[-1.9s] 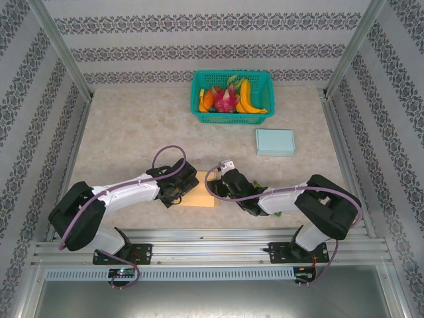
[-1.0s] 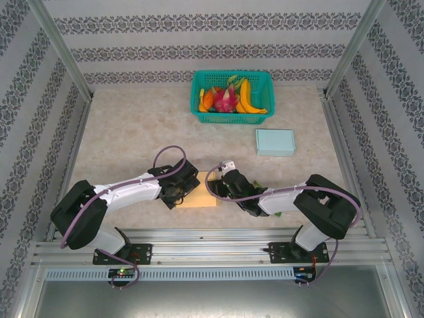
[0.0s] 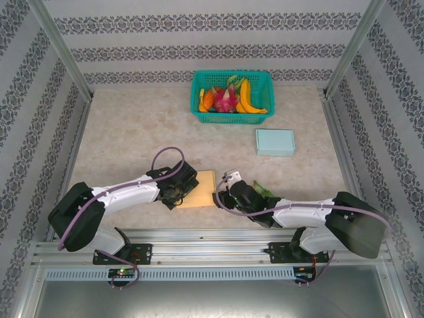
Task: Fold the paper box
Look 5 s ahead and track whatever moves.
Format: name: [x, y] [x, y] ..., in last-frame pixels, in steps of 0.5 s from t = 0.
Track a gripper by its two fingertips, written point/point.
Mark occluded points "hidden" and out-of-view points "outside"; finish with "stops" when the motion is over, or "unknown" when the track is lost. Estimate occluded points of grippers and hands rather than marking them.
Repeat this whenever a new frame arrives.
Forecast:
robot's right gripper: [215, 193]/[226, 188] [213, 203]/[221, 199] [211, 204]/[216, 201] [207, 205]/[212, 203] [210, 196]/[220, 192] [209, 203]/[218, 199] [207, 203]/[215, 200] [208, 203]/[215, 200] [208, 202]/[215, 199] [209, 202]/[215, 199] [207, 200]/[215, 195]

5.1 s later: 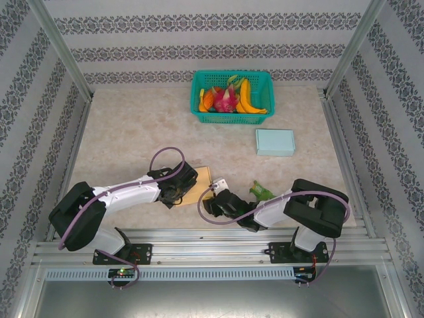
orange paper box: [192, 187] [187, 182] [186, 180] [186, 180] [185, 181] [190, 184] [191, 185] [191, 185] [191, 185] [193, 185] [195, 185]
robot's left gripper: [173, 199]/[189, 184] [172, 196]/[187, 181] [172, 196]/[189, 182] [166, 171]/[186, 160] [175, 160]/[192, 154] [190, 162]/[205, 158] [185, 166]/[203, 160] [169, 174]/[187, 165] [167, 185]/[185, 176] [175, 193]/[194, 187] [176, 193]/[197, 187]
robot's right gripper: [206, 199]/[215, 194] [202, 191]/[213, 186] [203, 186]/[213, 182] [217, 183]/[217, 183] [211, 185]/[211, 185] [210, 182]/[210, 182] [211, 182]/[211, 182] [219, 186]/[219, 186] [208, 205]/[208, 205] [203, 207]/[203, 207] [201, 206]/[201, 206]

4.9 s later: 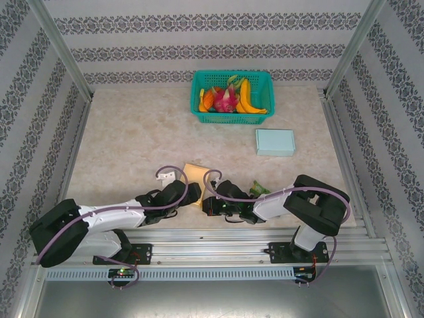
orange paper box: [194, 185] [196, 185] [197, 185] [197, 185] [197, 185] [198, 184] [201, 180] [203, 168] [199, 155] [197, 148] [197, 147]
robot's left gripper: [177, 194]/[197, 189] [170, 180]/[189, 170] [160, 190]/[179, 180] [169, 197]/[188, 190] [173, 197]/[190, 190] [177, 195]/[193, 189] [180, 185]/[195, 180] [185, 166]/[200, 160] [178, 156]/[192, 149] [178, 146]/[192, 140] [179, 144]/[194, 136]
robot's right gripper: [201, 206]/[201, 206] [195, 204]/[195, 204] [215, 180]/[226, 176] [214, 173]/[226, 169] [209, 176]/[220, 172] [207, 178]/[216, 174] [210, 180]/[219, 177] [214, 173]/[224, 171] [205, 153]/[215, 151] [205, 149]/[215, 148] [205, 147]/[216, 146]

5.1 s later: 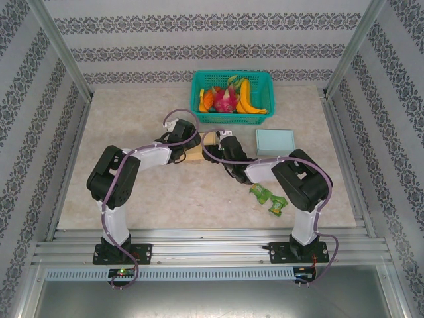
robot's left gripper: [178, 144]/[195, 136] [173, 141]/[191, 133] [161, 152]/[180, 144] [135, 166]/[156, 157] [117, 182]/[137, 171] [112, 186]/[131, 174] [111, 188]/[130, 175] [113, 187]/[132, 175] [114, 180]/[135, 170] [106, 175]/[130, 166] [102, 178]/[126, 169]
robot's right gripper: [205, 147]/[216, 147] [208, 149]/[220, 148] [217, 154]/[230, 152] [237, 154]/[260, 152] [271, 152]/[297, 153] [283, 156]/[306, 159] [277, 151]/[300, 152] [277, 141]/[300, 142] stops

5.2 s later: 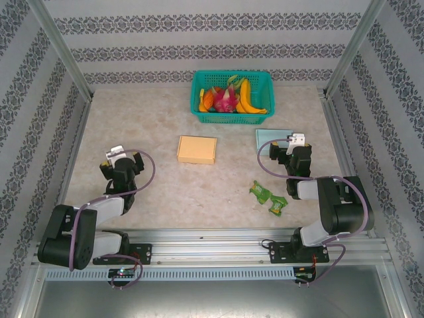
robot's left gripper: [109, 162]/[132, 154] [113, 156]/[137, 151] [120, 145]/[143, 143] [125, 148]/[148, 148] stops

